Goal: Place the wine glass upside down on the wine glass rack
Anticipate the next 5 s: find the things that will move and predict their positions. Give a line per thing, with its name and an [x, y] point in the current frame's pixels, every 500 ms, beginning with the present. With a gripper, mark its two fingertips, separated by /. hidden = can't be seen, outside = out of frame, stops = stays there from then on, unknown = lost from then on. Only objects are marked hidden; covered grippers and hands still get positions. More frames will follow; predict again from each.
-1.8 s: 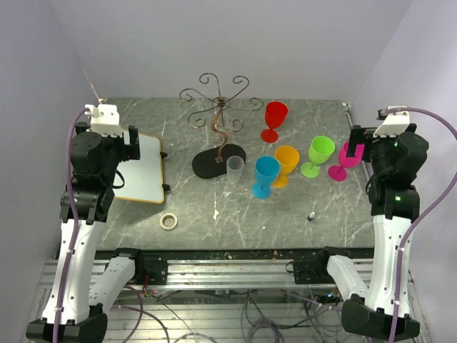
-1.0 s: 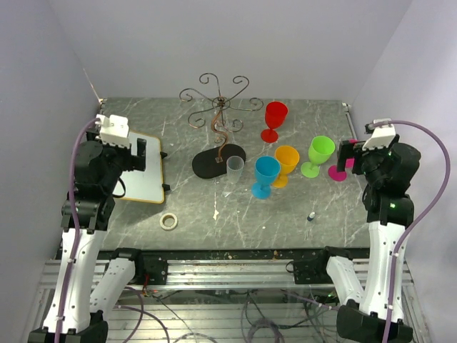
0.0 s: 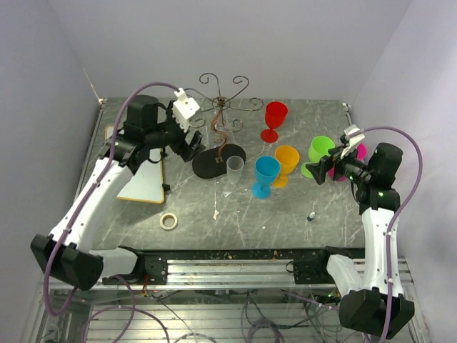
copper wire wine glass rack: [221, 126] [221, 126] [221, 126] [219, 126] [208, 126] stops
robot's left gripper: [189, 127]/[204, 147] [196, 122]/[211, 140] [194, 112]/[210, 126] [194, 111]/[207, 122] [180, 113]/[195, 122] [178, 114]/[193, 123] [181, 117]/[196, 127] [167, 110]/[191, 125] [161, 111]/[185, 128] [150, 115]/[174, 132] [151, 119]/[175, 136]
robot's right gripper: [307, 164]/[328, 150] [303, 167]/[323, 152] [304, 168]/[325, 154] [305, 168]/[326, 154] [305, 168]/[327, 154] [305, 168]/[327, 154] [298, 164]/[318, 148] [275, 171]/[290, 150] [257, 172]/[266, 150] [235, 179]/[237, 161] [232, 180]/[232, 170]

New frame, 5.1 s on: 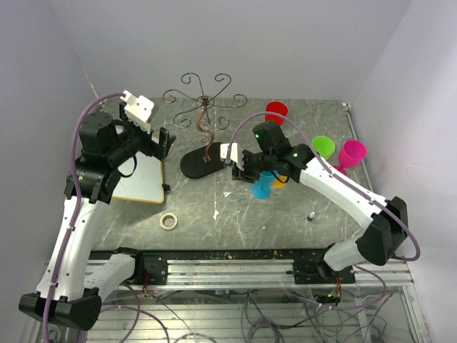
clear wine glass: [233, 174] [232, 174] [225, 158] [214, 130] [211, 115] [213, 115] [211, 117] [204, 118] [184, 120] [143, 107] [126, 115]
robot's left gripper: [151, 120]/[175, 136] [149, 120]/[173, 136] [140, 130]/[165, 141] [140, 126]/[164, 134] [160, 129]/[173, 132] [172, 131]/[179, 132] [177, 130]/[177, 131] [168, 130]/[168, 130] [145, 126]/[145, 126] [91, 104]/[91, 104] [81, 100]/[81, 100]
robot's right gripper: [232, 179]/[232, 170] [235, 180]/[235, 178] [230, 169]/[230, 167] [228, 129]/[228, 127] [224, 120]/[225, 119] [228, 121]/[229, 119] [227, 123]/[228, 121] [225, 133]/[229, 109] [265, 127]/[277, 93] [274, 138]/[291, 113] [283, 153]/[300, 133]

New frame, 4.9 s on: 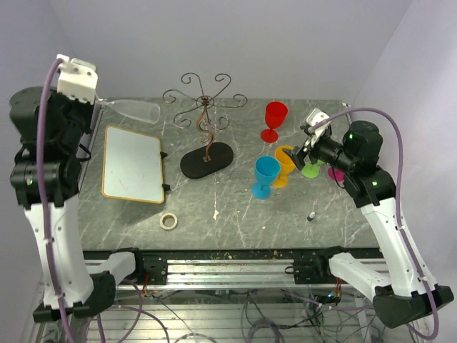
clear wine glass: [121, 108] [143, 134] [164, 134] [182, 131] [184, 120] hidden hidden hidden hidden hidden [172, 119]
robot's left gripper: [79, 100]/[79, 100] [113, 109]/[113, 109] [160, 109]/[160, 109] [173, 102]/[173, 102] [179, 95]/[179, 95] [179, 86]/[179, 86] [165, 85]/[165, 85] [163, 88]/[163, 88] [167, 91]/[167, 91] [169, 97]/[169, 98] [169, 95]/[170, 99]
robot's right gripper: [283, 148]/[300, 127] [281, 158]/[295, 138] [285, 160]/[299, 142] [288, 160]/[301, 143] stops

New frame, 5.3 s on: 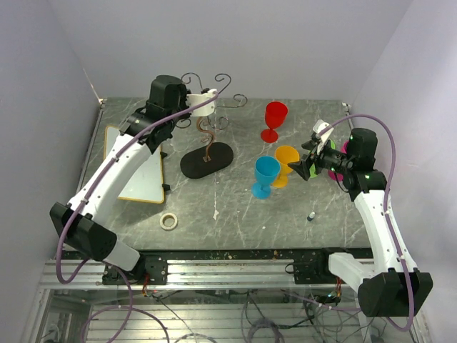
blue plastic wine glass: [266, 177] [266, 177] [266, 177] [266, 177] [266, 177] [266, 177] [266, 177] [265, 177] [264, 178] [261, 176] [260, 153]
robot's left gripper: [168, 96]/[170, 100] [168, 100]/[169, 104] [167, 103]/[169, 110] [160, 107]/[166, 119] [136, 128]/[153, 142] [127, 150]/[153, 161] [130, 151]/[155, 162] [134, 153]/[157, 163] [133, 151]/[157, 161] [127, 139]/[154, 148] [135, 114]/[161, 123]
robot's right gripper: [288, 163]/[301, 146] [288, 164]/[301, 146] [288, 164]/[301, 146] [288, 164]/[301, 146] [288, 163]/[302, 146] [278, 152]/[290, 134] [265, 161]/[271, 145] [263, 161]/[265, 155] [261, 163]/[261, 161] [259, 161]/[259, 160] [266, 135]/[266, 133]

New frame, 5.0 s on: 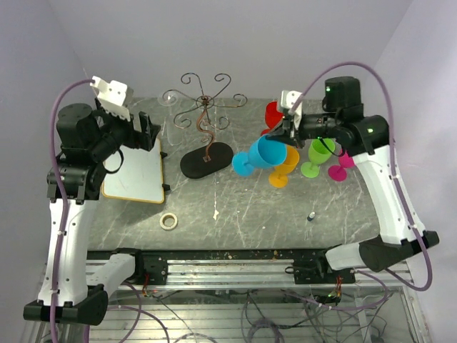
blue plastic wine glass: [261, 155] [252, 113] [243, 93] [241, 90] [241, 91] [239, 92] [219, 92] [179, 70] [131, 53] [112, 59] [136, 75]
robot's left gripper: [134, 116]/[160, 126] [156, 93]/[175, 99] [190, 91]/[204, 95] [202, 95]/[209, 96] [207, 97]/[211, 98] [210, 99]/[210, 99] [187, 91]/[187, 91] [145, 67]/[145, 67] [92, 51]/[92, 51] [89, 50]/[89, 50] [128, 61]/[128, 61]
robot's right gripper: [266, 137]/[266, 136] [270, 93]/[271, 92] [262, 73]/[262, 72] [261, 73]/[261, 72] [261, 73]/[261, 72] [259, 77]/[260, 74] [263, 88]/[275, 70] [268, 131]/[283, 107] [263, 171]/[269, 147] [261, 177]/[265, 154] [260, 182]/[262, 159]

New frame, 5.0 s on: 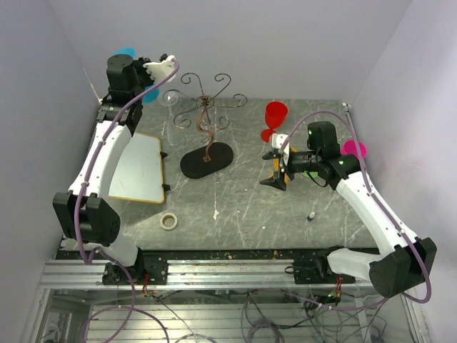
blue plastic wine glass: [138, 76] [158, 88] [175, 96] [180, 95] [185, 98] [196, 94] [199, 94] [198, 91] [197, 92] stops
robot's left gripper: [129, 61]/[129, 61] [154, 71]/[154, 71] [172, 78]/[172, 78] [176, 78]/[176, 78] [182, 81]/[182, 81] [191, 78]/[191, 78] [193, 80]/[193, 80] [191, 75]/[191, 75] [188, 77]/[188, 77] stops
robot's right gripper: [260, 182]/[262, 159] [261, 182]/[263, 159] [262, 180]/[265, 158] [263, 179]/[267, 157] [267, 177]/[270, 156] stops

